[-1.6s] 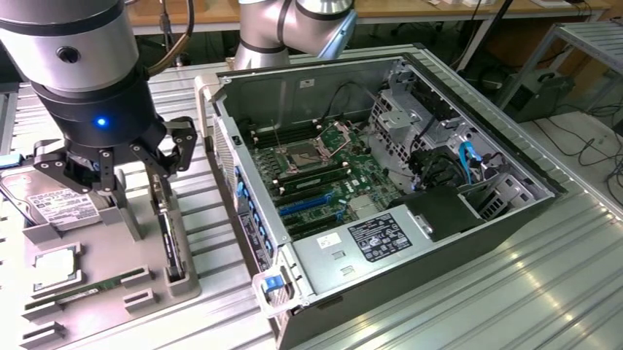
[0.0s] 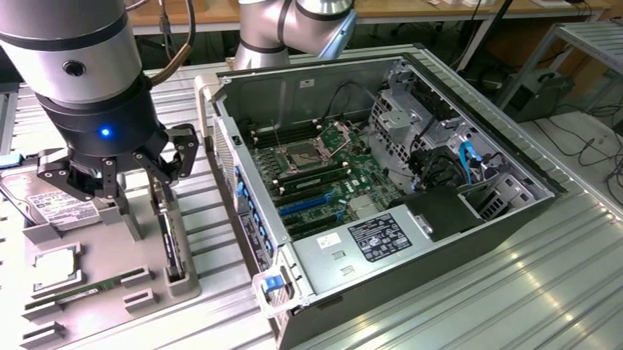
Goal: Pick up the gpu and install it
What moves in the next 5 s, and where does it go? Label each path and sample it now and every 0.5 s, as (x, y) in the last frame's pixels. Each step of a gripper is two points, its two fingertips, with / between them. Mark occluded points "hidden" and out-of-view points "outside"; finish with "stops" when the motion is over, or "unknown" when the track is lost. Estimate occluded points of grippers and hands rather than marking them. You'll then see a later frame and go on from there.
gripper: (168, 198)/(128, 209) (169, 201)/(129, 212) (170, 205)/(130, 216) (170, 208)/(131, 219) (171, 210)/(132, 222) (172, 213)/(133, 225) (173, 214)/(135, 226) (176, 218)/(138, 229) (178, 220)/(141, 232) stops

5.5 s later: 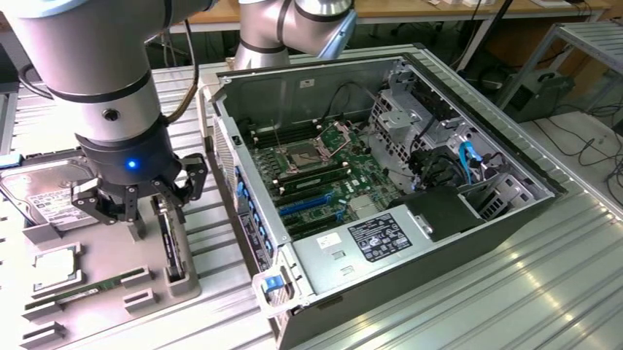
graphics card: (167, 234) (167, 234) (167, 234) (167, 234) (167, 234) (167, 233) (163, 224) (160, 216) (156, 208) (155, 203) (154, 201)
gripper: (180, 220)/(145, 231) (181, 223)/(146, 234) (181, 223)/(147, 234) (181, 223)/(147, 234) (186, 237)/(155, 247) (176, 234)/(163, 238) (169, 212)/(154, 216) (167, 207)/(152, 211) (167, 204)/(151, 208) stops

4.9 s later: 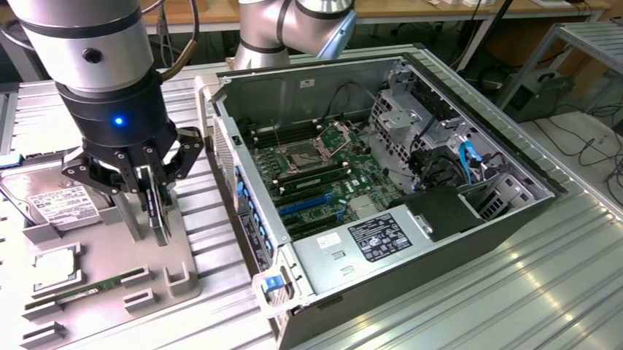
graphics card: (154, 201) (153, 200) (153, 199) (152, 197) (152, 196) (151, 193) (150, 191) (150, 189) (149, 187) stops
gripper: (165, 201)/(150, 205) (165, 200)/(149, 204) (164, 198)/(149, 202) (164, 197)/(148, 201) (164, 196)/(148, 200) (163, 193)/(147, 198) (162, 192)/(146, 196) (162, 189)/(145, 194) (161, 188)/(145, 192) stops

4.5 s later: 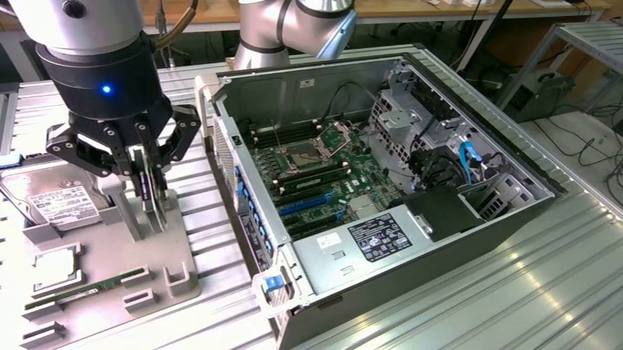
graphics card: (148, 185) (147, 183) (147, 180) (146, 178) (145, 176) (144, 173) (142, 169) (141, 166) (140, 163) (139, 159) (138, 155)
gripper: (160, 186)/(144, 190) (160, 184)/(143, 188) (159, 182)/(142, 186) (159, 180)/(142, 184) (158, 178)/(141, 182) (157, 175)/(139, 179) (156, 171)/(138, 175) (155, 168)/(137, 172) (154, 165)/(136, 169) (153, 161)/(134, 165) (152, 159)/(133, 162)

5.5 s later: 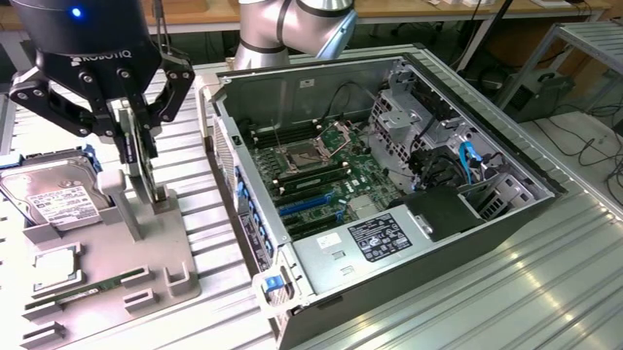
graphics card: (136, 150) (135, 146) (133, 141) (131, 137) (129, 133) (127, 128) (126, 123) (126, 123) (128, 123) (130, 123) (133, 123)
gripper: (150, 154)/(131, 157) (149, 151)/(130, 154) (148, 147)/(128, 151) (146, 142)/(126, 146) (144, 136)/(124, 140) (143, 131)/(122, 135) (142, 128)/(121, 132) (142, 128)/(121, 132) (144, 128)/(123, 132) stops

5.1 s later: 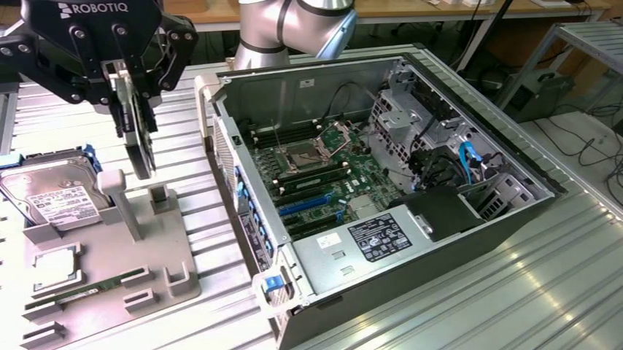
graphics card: (133, 122) (137, 122) (141, 121) (145, 120) (150, 120) (155, 119) (159, 118) (164, 117) (169, 116) (172, 116) (176, 115)
gripper: (149, 127)/(128, 131) (152, 127)/(132, 130) (155, 126)/(135, 130) (160, 125)/(139, 129) (164, 125)/(144, 128) (168, 124)/(149, 128) (172, 123)/(153, 127) (176, 123)/(157, 126) (180, 122)/(161, 126) (184, 121)/(165, 125) (189, 121)/(170, 124)

